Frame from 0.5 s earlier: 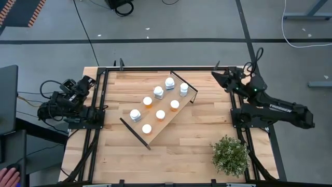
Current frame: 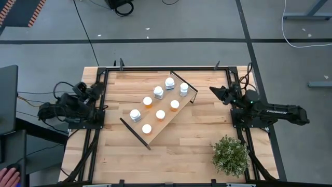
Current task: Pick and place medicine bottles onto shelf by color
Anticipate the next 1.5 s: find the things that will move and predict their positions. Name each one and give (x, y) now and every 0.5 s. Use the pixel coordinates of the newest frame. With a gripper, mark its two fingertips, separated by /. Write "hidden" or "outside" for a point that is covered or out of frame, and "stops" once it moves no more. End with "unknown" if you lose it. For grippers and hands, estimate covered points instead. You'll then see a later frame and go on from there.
robot's left gripper: (102, 82)/(102, 82) (112, 87)/(112, 87) (125, 95)/(125, 95) (129, 108)/(129, 108)
robot's right gripper: (209, 86)/(209, 86) (206, 94)/(206, 94) (203, 103)/(203, 103) (203, 105)/(203, 105)

